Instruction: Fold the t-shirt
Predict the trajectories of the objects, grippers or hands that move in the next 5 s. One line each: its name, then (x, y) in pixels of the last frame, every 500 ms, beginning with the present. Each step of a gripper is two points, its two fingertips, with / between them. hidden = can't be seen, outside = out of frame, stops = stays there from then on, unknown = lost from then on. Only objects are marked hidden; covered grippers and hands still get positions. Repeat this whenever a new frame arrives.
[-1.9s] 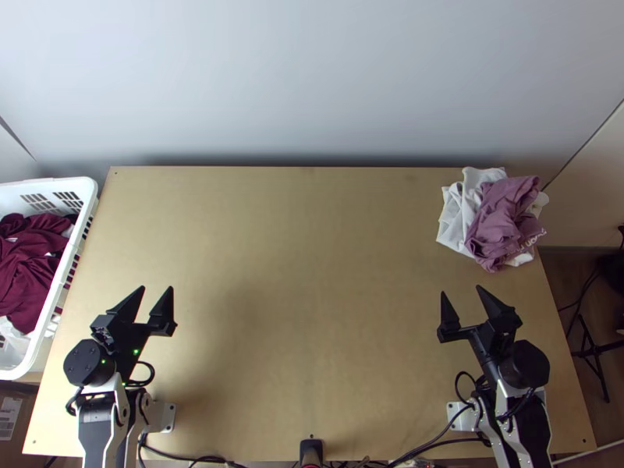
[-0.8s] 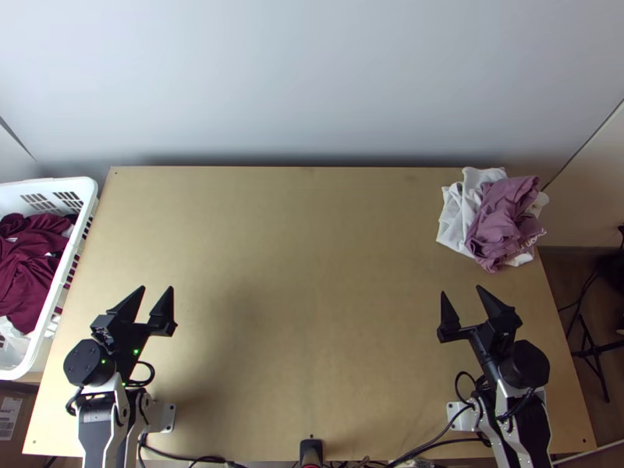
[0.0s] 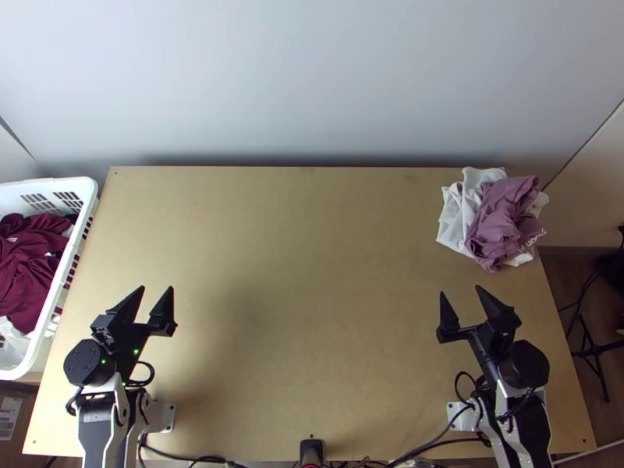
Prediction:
robot's left gripper: (147, 288)/(177, 290) (138, 289)/(170, 289) (140, 289)/(173, 291) (140, 290)/(175, 293) (136, 284)/(172, 288) (113, 255)/(153, 258) (91, 204)/(133, 202) (113, 172)/(154, 170) (136, 167)/(175, 165) (97, 187)/(134, 179) (45, 220)/(79, 207)
robot's right gripper: (438, 293)/(475, 286) (441, 292)/(479, 285) (449, 290)/(489, 285) (452, 289)/(493, 285) (460, 273)/(503, 268) (471, 219)/(519, 215) (442, 174)/(487, 169) (416, 148)/(458, 143) (391, 154)/(432, 147) (363, 164)/(404, 152) (347, 173)/(389, 156)

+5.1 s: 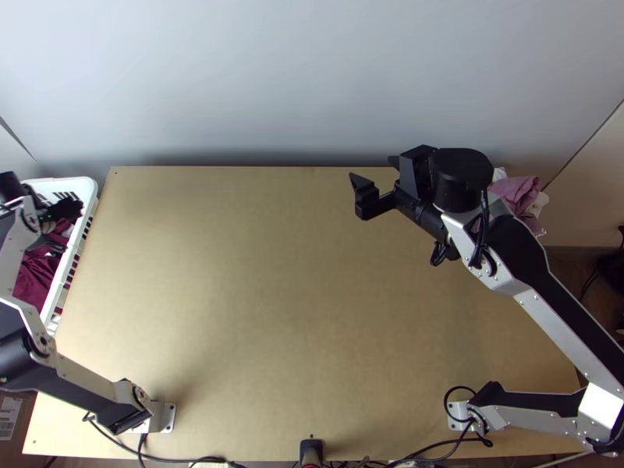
maroon t-shirt: (27, 268) (27, 268) (27, 268) (26, 265) (21, 245) (58, 213) (170, 204) (269, 239) (295, 232) (307, 253) (307, 259)
robot's left gripper: (36, 223)/(70, 209) (13, 240)/(44, 224) (11, 251)/(41, 237) (14, 242)/(15, 242) outside (3, 150)/(3, 150) (143, 138)/(143, 138) (240, 167)/(241, 167) (294, 135)/(294, 135) (308, 195)/(308, 195) (303, 197)/(303, 197)
robot's right gripper: (344, 175)/(387, 157) (336, 183)/(378, 164) (313, 201)/(354, 176) (320, 208)/(361, 183) (323, 211)/(364, 186) (337, 212)/(378, 187) (370, 204)/(414, 184) (407, 203)/(450, 192) (433, 218)/(476, 213) (438, 230)/(479, 227) (391, 276)/(422, 270)

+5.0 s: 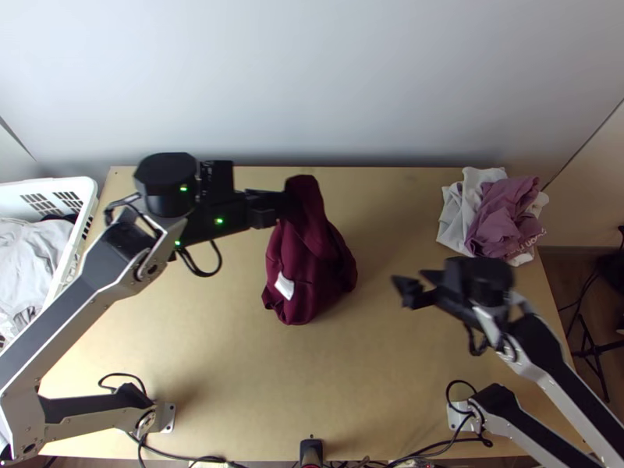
maroon t-shirt: (307, 259) (293, 251) (272, 243) (248, 236) (253, 224) (291, 239) (295, 243) (296, 243) (296, 241) (296, 238) (302, 249)
robot's left gripper: (303, 197)/(303, 197) (269, 182)/(269, 182) (230, 170)/(230, 170) (189, 167)/(189, 167) (176, 187)/(178, 184) (193, 222)/(191, 202) (253, 293)/(262, 285) (277, 303)/(301, 318) (269, 298)/(293, 321) (278, 310)/(278, 310) (247, 288)/(247, 288)
robot's right gripper: (391, 276)/(422, 270) (332, 303)/(358, 288) (307, 294)/(331, 279) (316, 267)/(317, 266) (333, 178)/(335, 177) (358, 153)/(360, 153) (368, 169)/(369, 168) (368, 165)/(369, 165) (365, 158)/(366, 157) (359, 153)/(360, 152) (359, 148)/(361, 147)

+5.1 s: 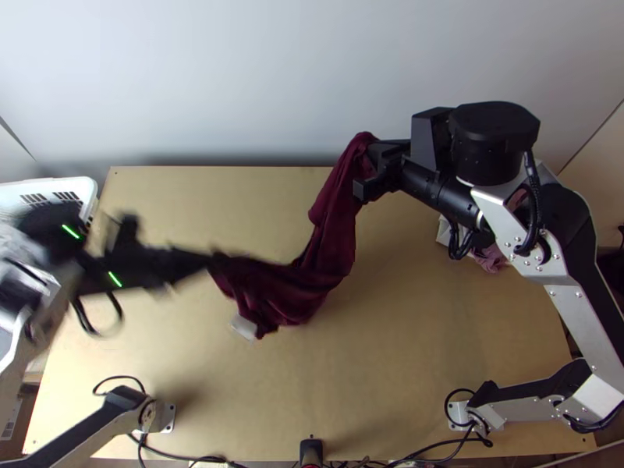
maroon t-shirt: (303, 252) (270, 200) (278, 203) (293, 211) (299, 225) (296, 236) (289, 242) (289, 242) (291, 250) stops
robot's left gripper: (230, 260)/(230, 260) (144, 162)/(144, 162) (157, 199)/(151, 181) (192, 247)/(188, 235) (173, 257)/(159, 257) (175, 263)/(175, 263) (155, 183)/(155, 183) (161, 207)/(161, 207) (189, 250)/(191, 243) (178, 264)/(189, 247) (156, 288)/(177, 280)
robot's right gripper: (360, 144)/(361, 143) (365, 109)/(367, 109) (361, 116)/(362, 115) (372, 131)/(373, 131) (379, 132)/(380, 132) (395, 140)/(397, 140) (394, 146)/(395, 146) (363, 152)/(365, 152) (347, 165)/(348, 165) stops

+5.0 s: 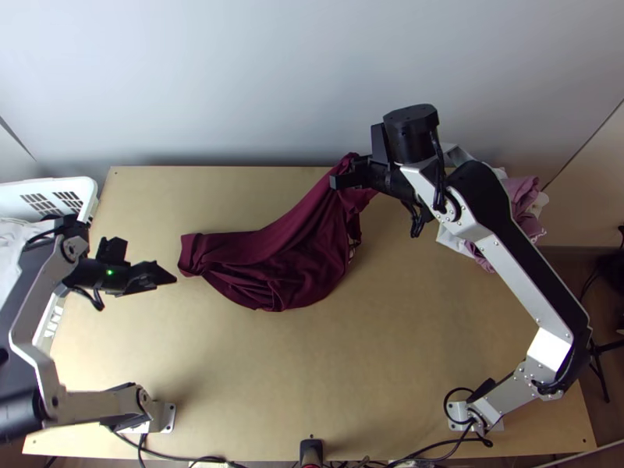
maroon t-shirt: (290, 250) (290, 250) (291, 250) (291, 250) (292, 251) (296, 230) (331, 208) (382, 206) (385, 208) (390, 207) (392, 207)
robot's left gripper: (156, 288)/(177, 280) (194, 285)/(217, 281) (214, 281)/(239, 278) (222, 272)/(247, 266) (244, 284)/(244, 284) (221, 245)/(221, 245) (208, 277)/(216, 268) (230, 302)/(240, 295) (293, 273)/(310, 266) (349, 268)/(371, 267) (341, 256)/(363, 256)
robot's right gripper: (346, 163)/(348, 163) (347, 164)/(348, 164) (351, 165)/(352, 165) (349, 168)/(350, 167) (348, 167)/(349, 167) (359, 153)/(360, 152) (419, 78)/(420, 78) (442, 77)/(443, 77) (443, 91)/(444, 91) (466, 88)/(468, 88) (468, 91)/(469, 91)

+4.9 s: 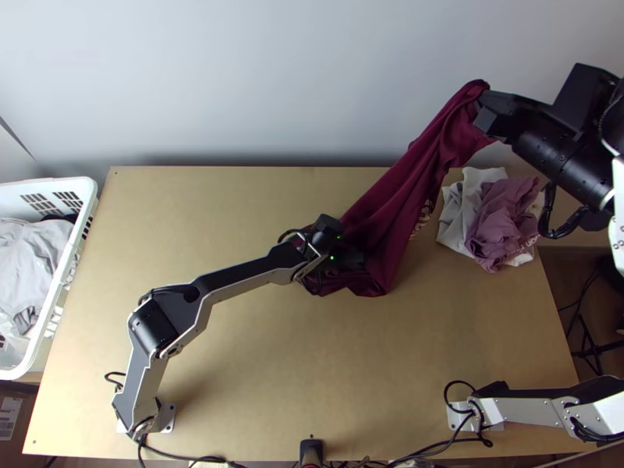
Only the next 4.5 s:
maroon t-shirt: (392, 207) (391, 209) (400, 179) (394, 205) (383, 244) (375, 277) (372, 290) (370, 301) (369, 305) (371, 306)
robot's left gripper: (343, 258)/(366, 258) (349, 260)/(349, 260) (307, 200)/(307, 200) (169, 128)/(169, 128) (134, 173)/(134, 173) (118, 223)/(118, 223) (210, 277)/(223, 280) (245, 300)/(262, 306) (292, 334)/(314, 344) (334, 340)/(358, 348)
robot's right gripper: (469, 89)/(470, 90) (465, 95)/(466, 96) (492, 82)/(494, 82) outside outside (622, 142)/(622, 142) (500, 144)/(500, 145) (427, 167)/(428, 168) (429, 178)/(430, 178) (436, 184)/(436, 184)

